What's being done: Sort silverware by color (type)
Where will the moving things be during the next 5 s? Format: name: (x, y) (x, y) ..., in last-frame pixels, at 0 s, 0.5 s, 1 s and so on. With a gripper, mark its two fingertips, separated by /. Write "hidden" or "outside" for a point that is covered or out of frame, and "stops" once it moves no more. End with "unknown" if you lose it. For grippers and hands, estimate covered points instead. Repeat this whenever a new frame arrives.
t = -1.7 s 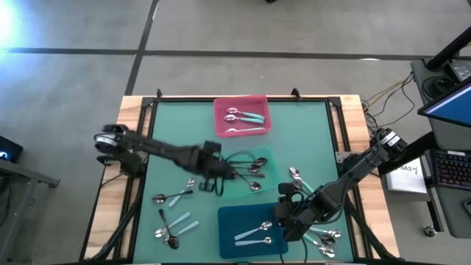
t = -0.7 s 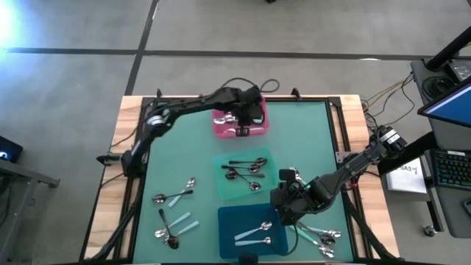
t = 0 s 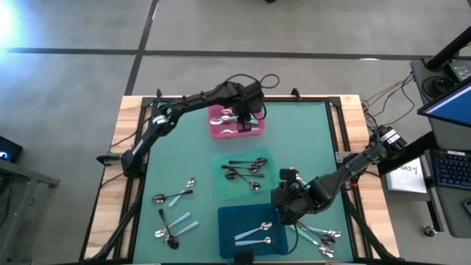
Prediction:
robot's left gripper: (245, 115)/(246, 118) (245, 115)/(245, 119) (245, 115)/(246, 119) (237, 114)/(239, 123) (210, 130)/(213, 138) (189, 161)/(194, 169) (185, 190)/(188, 198) (176, 189)/(180, 197) (175, 190)/(178, 196) (179, 185)/(182, 192) (171, 193)/(175, 200)
robot's right gripper: (274, 199)/(274, 192) (266, 200)/(264, 194) stops

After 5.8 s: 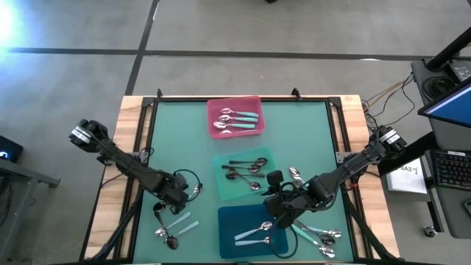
black spoon: (171, 199) (188, 183) (204, 168) (221, 169) (239, 175) (243, 176) stops
robot's left gripper: (171, 195)/(172, 196) (184, 182)/(184, 182) (214, 163)/(214, 163) (237, 164)/(237, 164) (241, 164)/(243, 169) (226, 181)/(228, 188) (201, 214)/(202, 221) (198, 218)/(197, 226) stops
robot's right gripper: (263, 202)/(262, 195) (263, 202)/(262, 195) (263, 202)/(262, 195) (263, 202)/(262, 195) (263, 202)/(262, 195) (263, 202)/(262, 195) (263, 202)/(262, 195) (261, 202)/(259, 196) (249, 208)/(248, 200) (259, 216)/(257, 209) (300, 181)/(303, 175)

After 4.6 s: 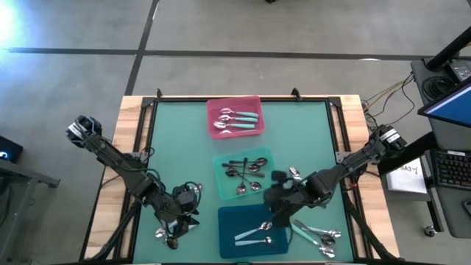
mint-handled spoon: (304, 183) hidden (304, 183) (304, 183) (304, 183) (303, 183) (297, 177) (277, 174) (257, 194) (247, 175) (246, 149)
robot's right gripper: (264, 205)/(264, 198) (304, 180)/(307, 175) (310, 190)/(312, 185) (305, 194)/(308, 189) (309, 192)/(311, 187) (308, 190)/(308, 189) (302, 181)/(303, 180) (277, 177)/(277, 176) (264, 204)/(264, 202) (249, 176)/(250, 175) (254, 119)/(255, 118)

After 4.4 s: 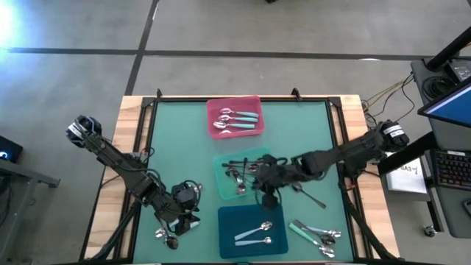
mint-handled spoon: (247, 180) (246, 154) (245, 128) (242, 115) (244, 120) stops
black spoon: (308, 194) (308, 194) (308, 194) (308, 194) (308, 194) (308, 194) (308, 194) (308, 194) (308, 195) (300, 190) (282, 177)
robot's right gripper: (252, 186)/(252, 185) (251, 129)/(252, 128) (246, 111)/(246, 109) (242, 115)/(243, 113) (247, 120)/(249, 115) (268, 160)/(269, 154) (298, 189)/(301, 184) (306, 197)/(308, 192) (307, 197)/(308, 194) (307, 195)/(307, 195) (284, 174)/(284, 174)

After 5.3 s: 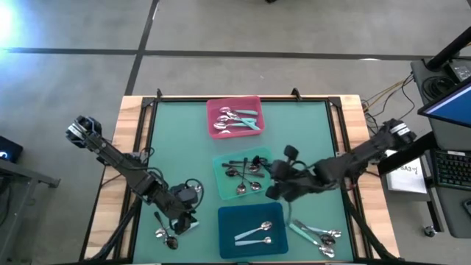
light-blue-handled spoon: (188, 197) (188, 197) (188, 197) (188, 197) (196, 200) (215, 208) (234, 216) (245, 221) (250, 224) (255, 227) (255, 227)
black spoon: (271, 169) (258, 169) (249, 169) stops
robot's left gripper: (195, 213)/(196, 221) (187, 212)/(189, 219) (184, 215)/(187, 221) (178, 203)/(182, 210) (178, 204)/(180, 207) (185, 198)/(186, 199) (219, 211)/(220, 213) (231, 216)/(232, 223) (231, 209)/(232, 221) (230, 209)/(231, 220) (227, 210)/(229, 220)
robot's right gripper: (264, 165)/(264, 165) (256, 163)/(256, 163) (250, 177)/(252, 171) (254, 192)/(255, 185) (259, 201)/(260, 195) (272, 214)/(273, 208) (300, 222)/(302, 217) (314, 227)/(316, 223) (315, 237)/(317, 233) (316, 239)/(319, 235) (317, 235)/(317, 234)

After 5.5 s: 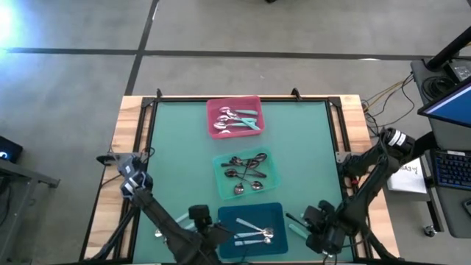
black spoon: (307, 227) (284, 205) (263, 168) (255, 164) (251, 166) stops
light-blue-handled spoon: (182, 232) (182, 232) (182, 232) (182, 232) (182, 232) (182, 232) hidden hidden (193, 223) (210, 219) (219, 219)
robot's left gripper: (211, 221)/(213, 231) (191, 231)/(193, 241) (177, 229)/(179, 237) (164, 232)/(167, 240) (166, 235)/(171, 242) (178, 226)/(181, 233) (180, 226)/(183, 233) (180, 226)/(180, 227) (195, 220)/(196, 220) (217, 219)/(217, 220) (230, 218)/(230, 219)
robot's right gripper: (308, 232)/(308, 232) (285, 209)/(285, 209) (262, 166)/(262, 166) (259, 159)/(259, 159) (258, 161)/(259, 158) (258, 162)/(260, 155) (255, 165)/(257, 159) (253, 165)/(255, 160) (258, 175)/(259, 171) (277, 184)/(278, 180) (299, 207)/(300, 203)

